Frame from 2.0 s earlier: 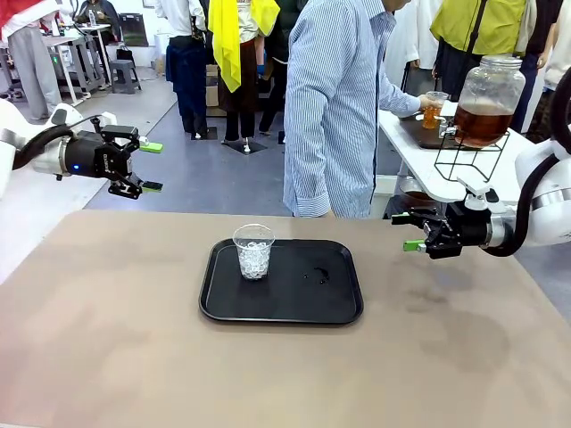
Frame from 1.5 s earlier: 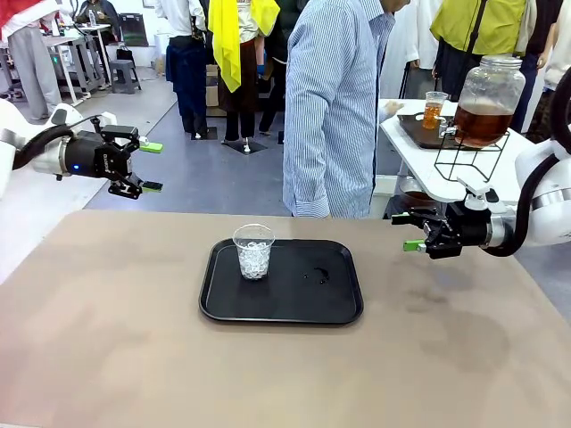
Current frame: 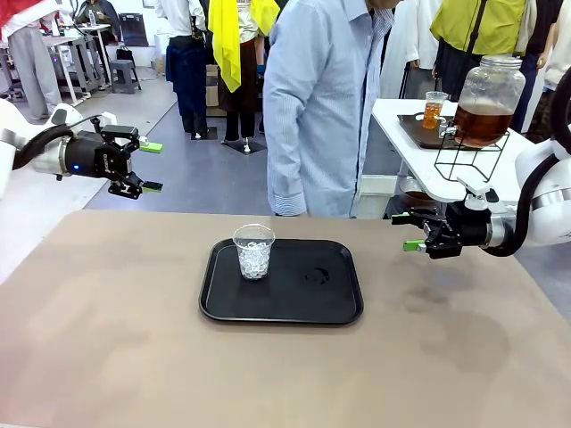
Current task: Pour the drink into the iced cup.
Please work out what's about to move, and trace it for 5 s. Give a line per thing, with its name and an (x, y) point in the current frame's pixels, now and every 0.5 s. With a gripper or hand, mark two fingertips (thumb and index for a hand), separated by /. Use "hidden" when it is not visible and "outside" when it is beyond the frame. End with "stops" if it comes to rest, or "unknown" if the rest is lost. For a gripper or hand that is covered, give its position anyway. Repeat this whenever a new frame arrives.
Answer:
hand on the left: outside (262, 225)/(253, 235) (244, 205)/(239, 215) (243, 196)/(246, 214) (244, 195)/(251, 216) stops
hand on the right: outside (357, 204)/(362, 211) (352, 213)/(358, 218) (348, 215)/(354, 219) (345, 215)/(352, 220) (344, 215)/(350, 220) (342, 215)/(349, 220) stops
robot's left gripper: (162, 152)/(163, 187) (162, 152)/(163, 187) (162, 152)/(163, 187) (162, 152)/(163, 187) (162, 152)/(163, 187) (162, 152)/(163, 187) (162, 152)/(163, 187) (160, 169)/(164, 185) (162, 183)/(166, 190) (163, 187)/(168, 184) (176, 209)/(178, 187)

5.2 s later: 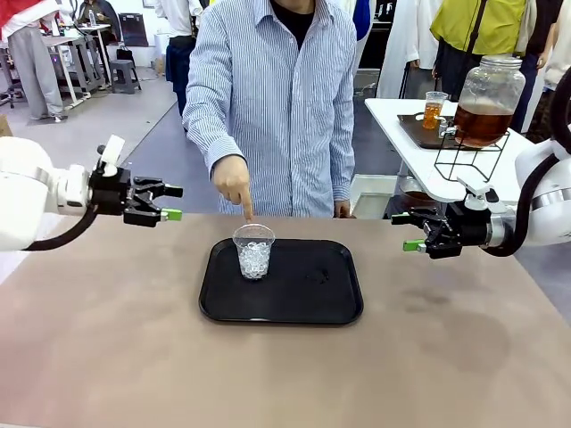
hand on the left: (243, 198)/(249, 220) (244, 198)/(251, 222) (245, 197)/(252, 220) (245, 199)/(252, 222) (245, 202)/(251, 225) (242, 201)/(249, 223) (236, 189)/(240, 206) (239, 181)/(234, 188) (238, 189)/(232, 196) (236, 198)/(230, 204) (237, 204)/(230, 210)
hand on the right: (337, 215)/(344, 220) (337, 215)/(345, 220) (338, 215)/(345, 220) (339, 215)/(346, 220) (339, 215)/(347, 220) (340, 215)/(347, 220) (339, 216)/(346, 220) (341, 216)/(348, 221) (346, 217)/(352, 223) (351, 218)/(357, 224) (356, 218)/(361, 225)
robot's left gripper: (182, 217)/(184, 194) (184, 222)/(187, 199) (189, 232)/(193, 208) (200, 249)/(204, 224) (215, 257)/(218, 233) (224, 261)/(227, 237) (232, 261)/(236, 238) (237, 262)/(241, 239) (242, 262)/(246, 239) (248, 266)/(253, 243) (253, 265)/(257, 242)

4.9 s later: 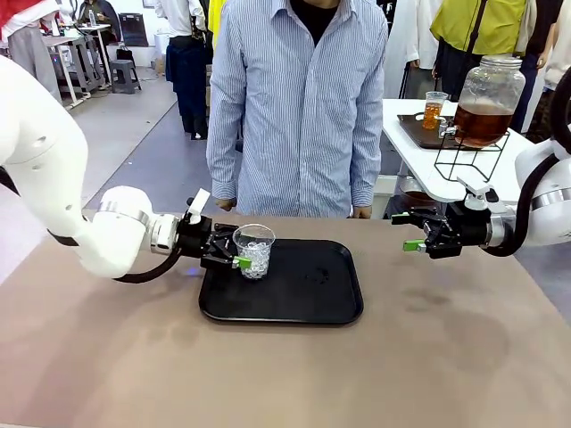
clear plastic cup with ice: (254, 252) (256, 252) (259, 253) (260, 245) (266, 203) (267, 197) (268, 190) stops
hand on the left: (236, 204)/(228, 210) (241, 202)/(236, 208) (244, 204)/(239, 211) (247, 207)/(243, 214) outside outside outside outside (300, 166)/(256, 156) (294, 176)/(255, 166) (292, 175)/(256, 168)
hand on the right: (355, 218)/(360, 225) (359, 218)/(365, 224) (359, 218)/(365, 224) (359, 218)/(366, 225) (362, 218)/(368, 224) (362, 218)/(368, 224) (362, 218)/(368, 224) (362, 217)/(368, 222) (361, 216)/(368, 221) (363, 215)/(369, 220) (366, 215)/(372, 220)
robot's left gripper: (252, 266)/(257, 242) (256, 264)/(260, 241) (264, 264)/(267, 246) (265, 258)/(267, 240) (272, 215)/(271, 199) (275, 195)/(273, 180) stops

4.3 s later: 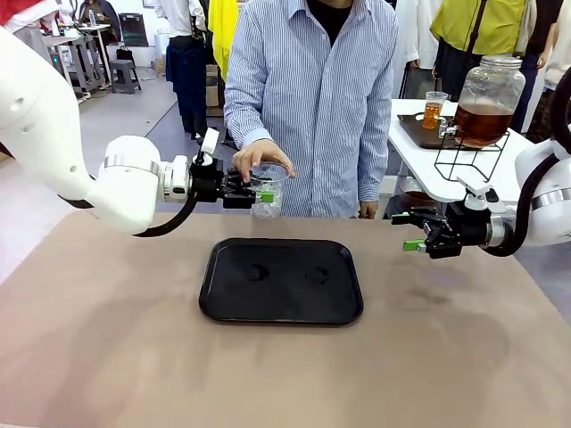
clear plastic cup with ice: (268, 190) (268, 190) (268, 190) (268, 190) (269, 190) (270, 190) (271, 189) (271, 188) (270, 190) (269, 200) (300, 195)
hand on the left: (294, 176)/(255, 165) (293, 175)/(256, 167) (291, 175)/(257, 169) (290, 175)/(257, 170) (291, 175)/(259, 170) (293, 174)/(263, 168) (292, 173)/(264, 167) (292, 171)/(265, 166) (290, 173)/(263, 169) (289, 183)/(264, 183) (320, 176)/(303, 178)
hand on the right: (361, 215)/(368, 220) (365, 215)/(371, 220) (368, 215)/(374, 220) (368, 215)/(374, 220) (366, 215)/(372, 220) (365, 214)/(371, 219) (365, 214)/(371, 219) (366, 213)/(371, 219) (364, 213)/(370, 218) (353, 208)/(358, 213) (361, 195)/(366, 198)
robot's left gripper: (275, 199)/(273, 184) (275, 198)/(273, 183) (275, 198)/(273, 183) (275, 198)/(273, 183) (274, 199)/(273, 183) (266, 200)/(265, 181) (234, 216)/(237, 195) (196, 226)/(201, 203) (188, 230)/(193, 207) stops

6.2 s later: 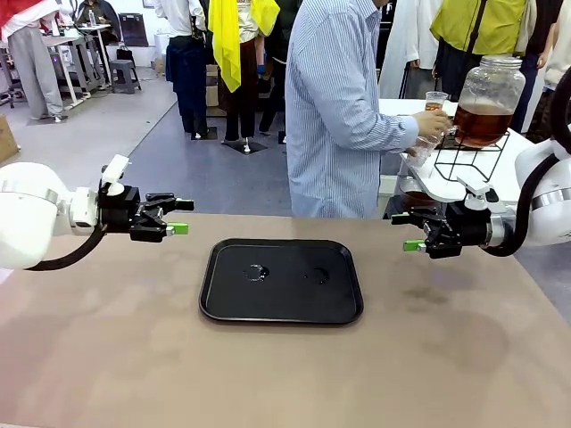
clear plastic cup with ice: (421, 150) (431, 154) (434, 156) (433, 156) (433, 156) (433, 156) (433, 156) (433, 156) (432, 155) (428, 156) (411, 148)
hand on the left: (444, 126)/(451, 125) (451, 122)/(456, 119) (454, 123)/(459, 119) (456, 126)/(461, 121) (456, 126)/(461, 121) (456, 126)/(461, 121) (455, 126)/(461, 122) (455, 127)/(460, 122) (448, 124)/(453, 120) (445, 126)/(452, 122) (443, 114)/(451, 124)
hand on the right: (416, 155)/(426, 150) (425, 157)/(438, 152) (427, 159)/(441, 153) (426, 158)/(441, 153) (425, 157)/(440, 152) (425, 157)/(440, 152) (425, 157)/(440, 152) (425, 157)/(440, 152) (423, 154)/(438, 152) (418, 153)/(434, 152) outside

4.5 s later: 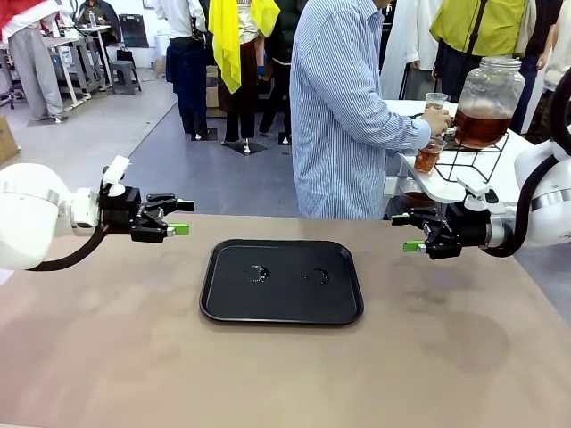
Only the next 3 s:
clear plastic cup with ice: (428, 156) (411, 148) (430, 122) (434, 128) (435, 131) (442, 130) (442, 130)
hand on the left: (445, 126)/(452, 122) (443, 114)/(451, 124) (408, 168)/(410, 174) (388, 183)/(386, 191) (385, 185)/(382, 193) (368, 217)/(364, 224) outside
hand on the right: (418, 153)/(434, 152) outside (437, 118)/(444, 110) (439, 126)/(446, 118) (438, 132)/(445, 123) (388, 135)/(399, 126) outside

